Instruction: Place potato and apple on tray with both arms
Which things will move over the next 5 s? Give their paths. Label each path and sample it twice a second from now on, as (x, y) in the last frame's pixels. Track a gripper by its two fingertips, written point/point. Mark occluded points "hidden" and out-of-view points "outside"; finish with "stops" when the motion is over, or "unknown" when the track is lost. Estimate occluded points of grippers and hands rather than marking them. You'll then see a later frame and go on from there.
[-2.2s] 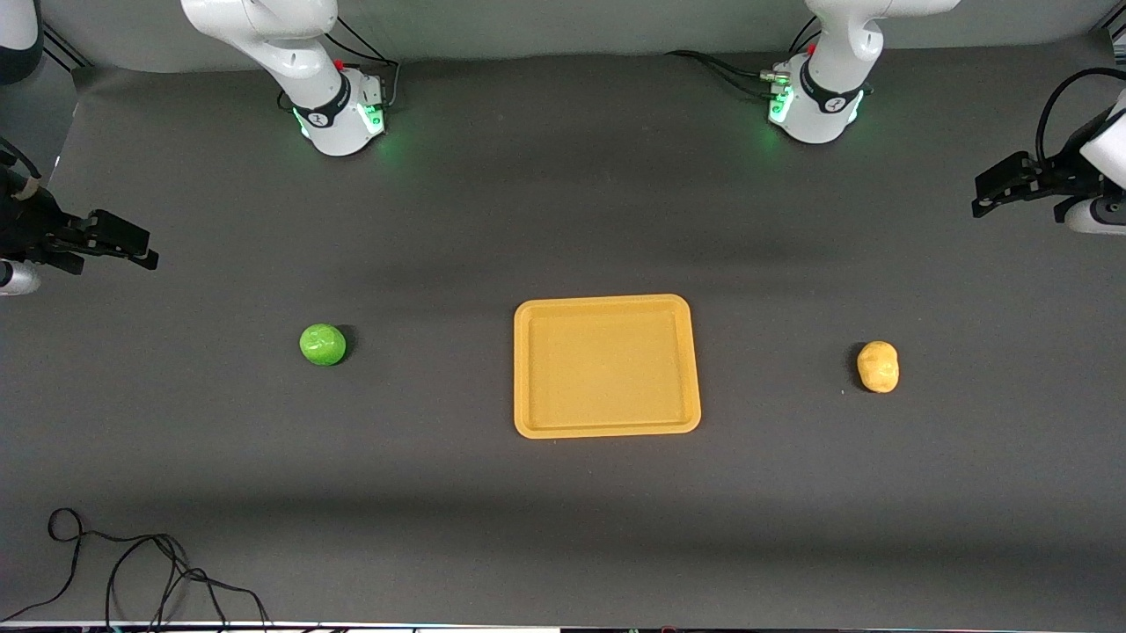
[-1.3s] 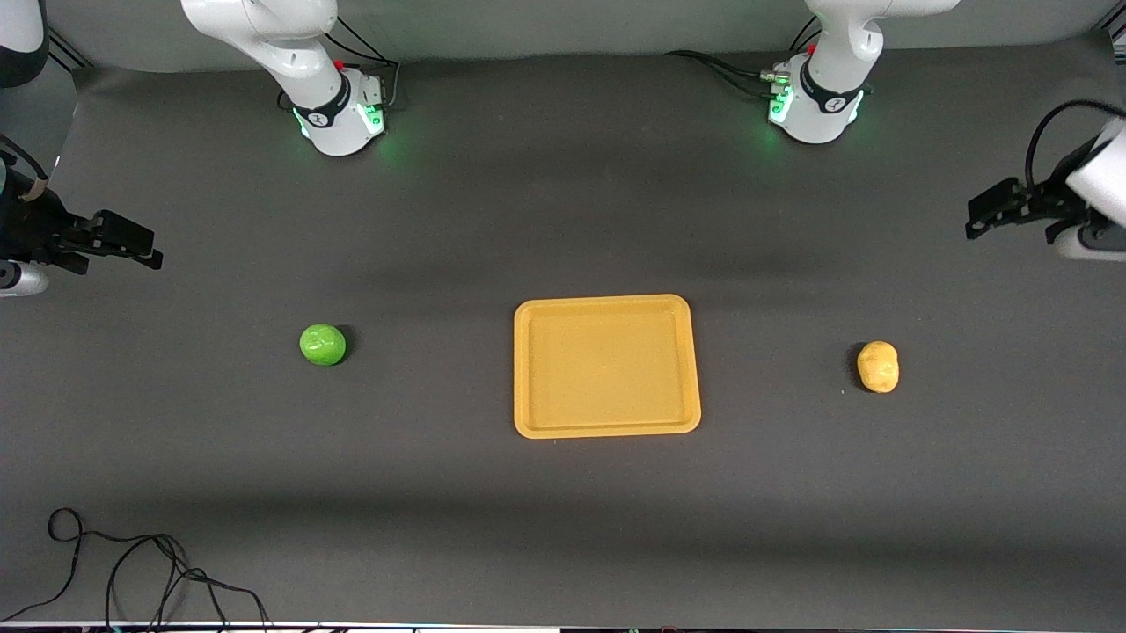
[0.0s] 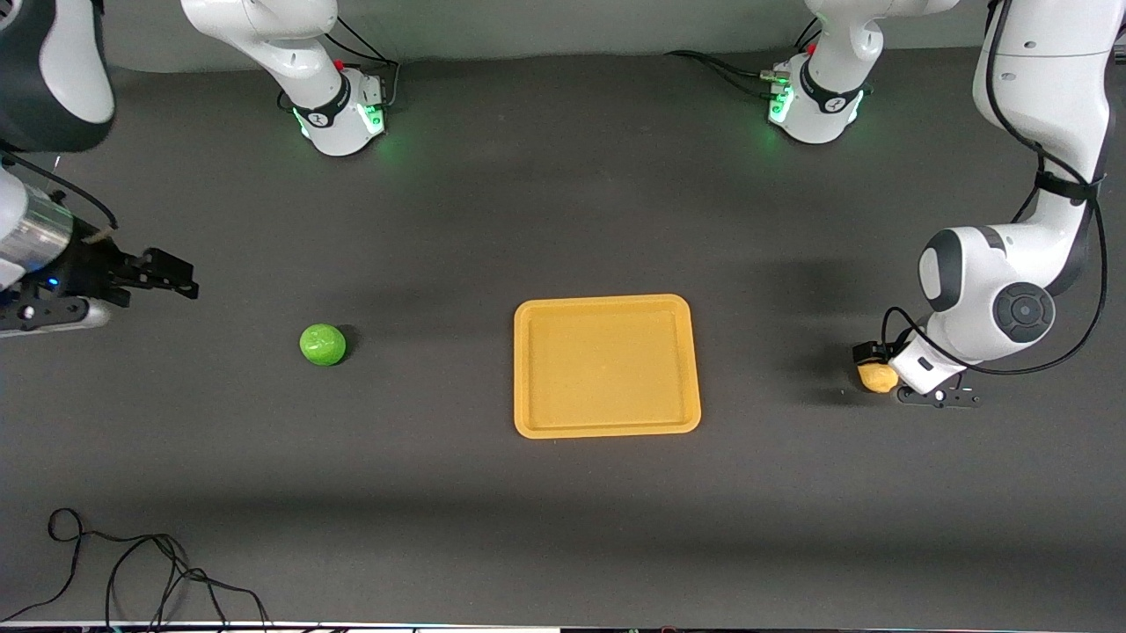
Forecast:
green apple: (322, 345) (322, 345) (322, 345) (322, 345) (322, 345) (317, 347) (318, 351) (378, 353) (477, 355) (561, 358) (588, 355)
yellow potato: (878, 366) (882, 366) (891, 365) (815, 329) (704, 324) (661, 344) (659, 363) stops
robot's left gripper: (862, 361)/(912, 363) (859, 365)/(901, 367) (872, 364)/(908, 365) (793, 325)/(832, 320) (677, 325)/(712, 318) (643, 356)/(675, 348) (647, 365)/(678, 358) (647, 369)/(694, 357) (734, 369)/(789, 359) (857, 337)/(922, 332) (969, 286)/(1041, 285)
robot's right gripper: (131, 300)/(194, 293) (215, 331)/(268, 326) (261, 335)/(310, 330) (282, 342)/(327, 339) (297, 345)/(340, 342) (301, 349)/(337, 347) (293, 351)/(331, 349) (354, 353)/(396, 352) (455, 358)/(498, 358) (555, 352)/(595, 354) (557, 357)/(595, 359)

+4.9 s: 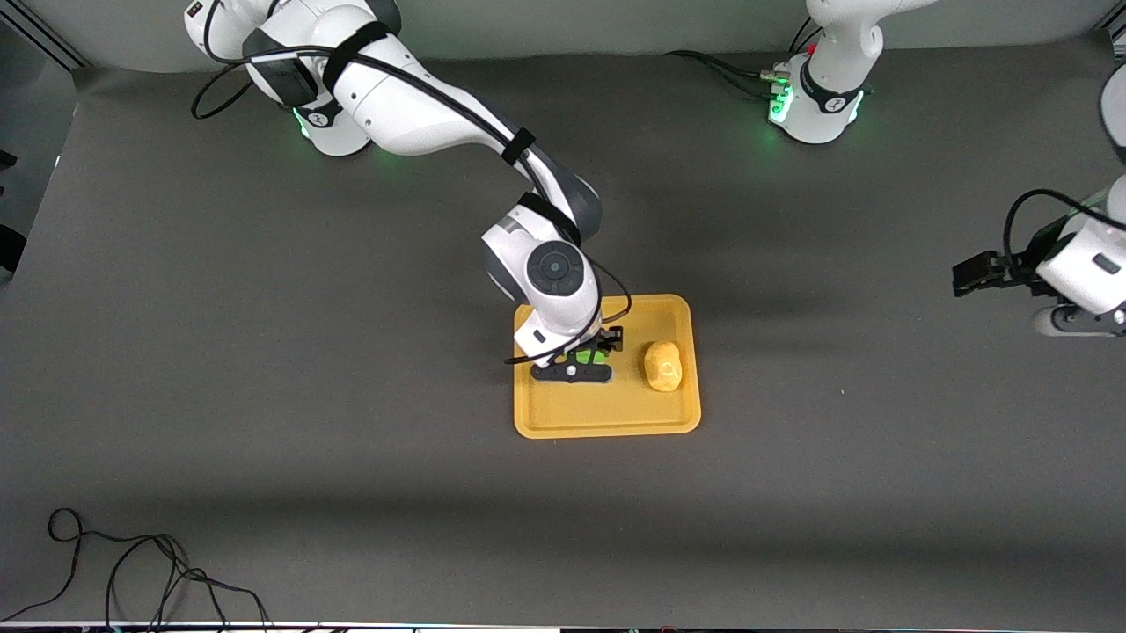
robot's left gripper: (958, 291)/(1029, 290) (975, 275)/(1048, 274) (977, 268)/(1049, 267) (973, 265)/(1047, 267) (974, 261)/(1048, 265) (973, 255)/(1047, 260) stops
robot's right gripper: (563, 352)/(602, 353) (553, 363)/(590, 365) (560, 365)/(597, 366) (562, 367)/(600, 369) (561, 368)/(607, 370) (534, 376)/(583, 380) (401, 376)/(457, 381) (269, 328)/(328, 338) (104, 256)/(168, 266) (94, 235)/(159, 238) (94, 235)/(158, 238)

